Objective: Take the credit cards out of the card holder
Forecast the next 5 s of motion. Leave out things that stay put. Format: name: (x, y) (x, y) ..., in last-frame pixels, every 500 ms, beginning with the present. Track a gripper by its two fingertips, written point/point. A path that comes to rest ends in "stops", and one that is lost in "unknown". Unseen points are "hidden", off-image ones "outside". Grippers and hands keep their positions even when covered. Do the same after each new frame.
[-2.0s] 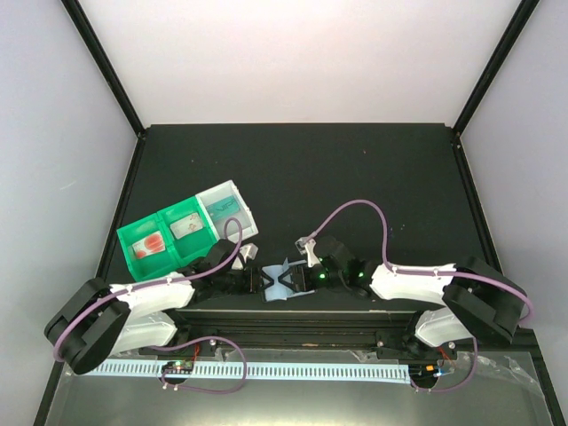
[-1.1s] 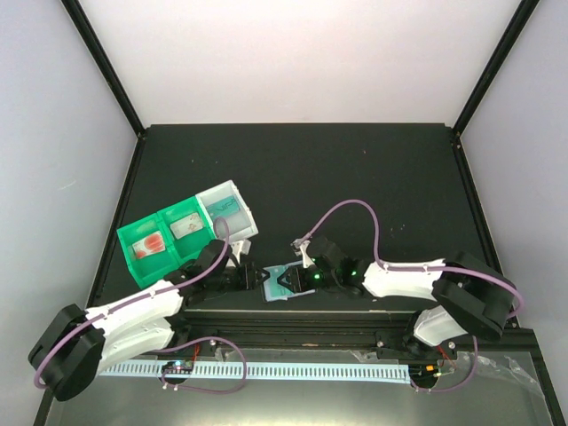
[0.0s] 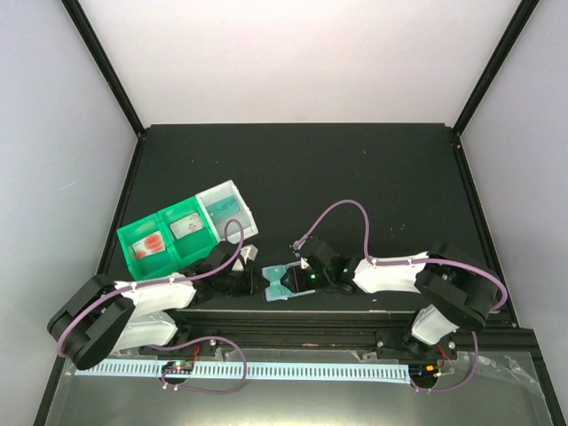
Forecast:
right gripper: (280, 280)/(280, 283) (279, 280)/(279, 283) (283, 280)/(283, 283) (285, 280)/(285, 283) (285, 280)/(285, 284) (284, 280)/(284, 283) (284, 279)/(284, 282) (285, 279)/(285, 282) (288, 279)/(288, 283) (293, 278)/(293, 282) (293, 278)/(293, 282)

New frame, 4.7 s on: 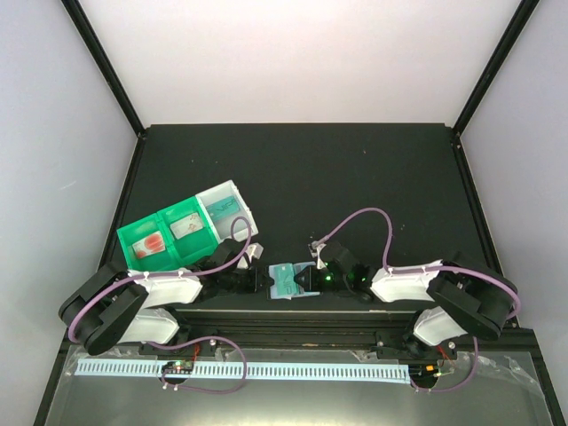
teal credit card: (285, 280) (285, 280) (285, 280) (293, 278) (298, 277) (301, 275) (296, 285) (293, 296) (296, 292) (286, 267) (242, 225)
left gripper: (274, 280)/(274, 284) (275, 280)/(275, 284) (275, 280)/(275, 284) (273, 281)/(273, 285) (278, 279)/(278, 282) (287, 274)/(286, 278) (288, 276)/(287, 280) (286, 279)/(285, 283) (287, 276)/(285, 279) (275, 255)/(275, 259) (237, 222)/(238, 225)
right gripper: (294, 278)/(294, 281) (293, 279)/(293, 282) (293, 279)/(293, 281) (301, 277)/(301, 279) (306, 275)/(306, 278) (308, 274)/(308, 277) (304, 283)/(304, 286) (302, 290)/(302, 294) (304, 288)/(304, 291) (305, 282)/(305, 286) (307, 280)/(307, 284)

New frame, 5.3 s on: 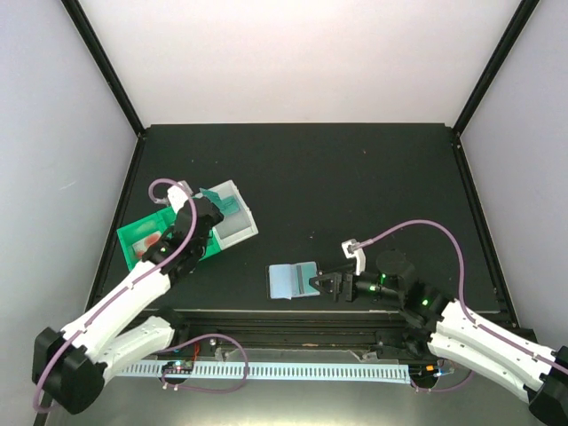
teal credit card: (210, 199) hidden hidden hidden hidden (224, 209) stops
left gripper: (209, 201)/(211, 203) (218, 198)/(220, 201) (226, 200)/(228, 203) (228, 199)/(233, 203) (228, 197)/(235, 202) (235, 201)/(240, 206) (259, 226)/(259, 231) (266, 249)/(266, 253) (273, 271)/(273, 275) (277, 281)/(277, 285) (279, 283)/(279, 286)

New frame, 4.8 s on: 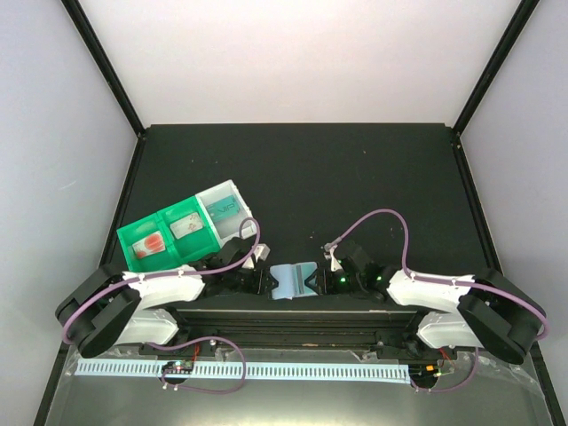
teal credit card: (306, 279) (306, 279) (306, 279) (306, 278) (306, 278) (306, 277) (304, 277) (302, 277) (299, 278) (291, 281) (290, 281)
right gripper: (304, 280)/(304, 284) (303, 277)/(303, 280) (306, 279)/(306, 283) (305, 279)/(305, 282) (304, 278)/(304, 282) (302, 277)/(302, 280) (299, 278)/(299, 281) (294, 282)/(294, 286) (289, 286)/(289, 289) (285, 285)/(285, 288) (291, 285)/(291, 288)

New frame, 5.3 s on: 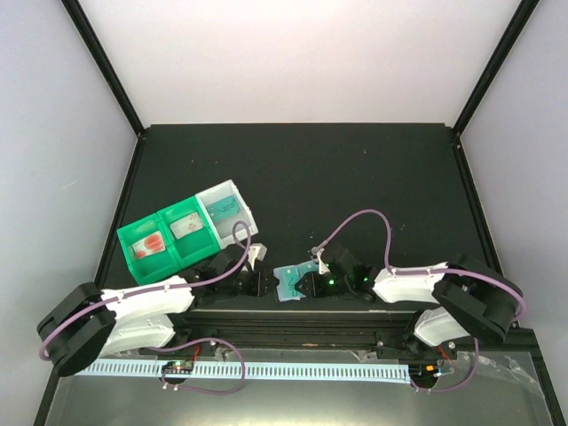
teal credit card: (289, 281) (288, 281) (289, 281) (297, 280) (302, 275) (299, 276) (293, 288) (290, 294) (286, 284) (252, 244) (218, 211)
left gripper: (280, 280)/(279, 284) (279, 284)/(278, 288) (277, 284)/(277, 288) (277, 283)/(277, 287) (282, 279)/(282, 283) (283, 272)/(283, 276) (280, 278)/(279, 282) (278, 282)/(277, 285) (275, 276)/(274, 279) (244, 242)/(245, 245) (214, 214)/(217, 216)
right gripper: (295, 285)/(295, 288) (294, 284)/(294, 288) (296, 283)/(296, 287) (303, 283)/(303, 285) (309, 276)/(309, 279) (307, 278)/(307, 280) (303, 288)/(304, 291) (300, 293)/(301, 296) (299, 287)/(299, 291) (301, 279)/(302, 283) (304, 279)/(305, 284)

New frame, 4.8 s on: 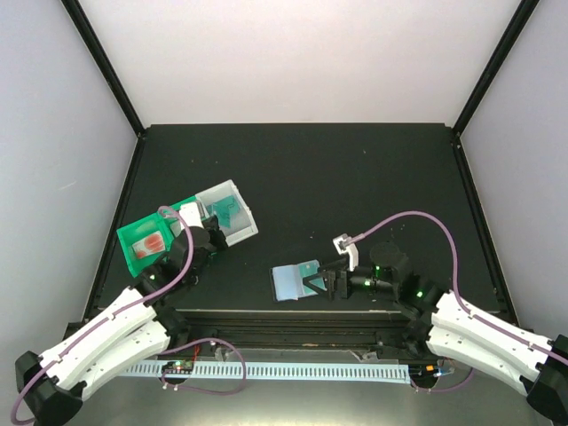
left gripper: (214, 217)/(217, 218) (214, 210)/(217, 212) (219, 207)/(222, 210) (224, 204)/(227, 207) (227, 202)/(230, 205) (228, 201)/(231, 204) (227, 200)/(234, 205) (227, 198)/(234, 203) (235, 201)/(240, 207) (254, 225)/(256, 230) (264, 256)/(264, 260)
right gripper: (303, 279)/(304, 283) (307, 280)/(307, 285) (307, 280)/(307, 285) (307, 280)/(307, 284) (306, 280)/(307, 284) (307, 280)/(307, 284) (308, 280)/(308, 284) (309, 280)/(310, 285) (312, 281)/(313, 285) stops

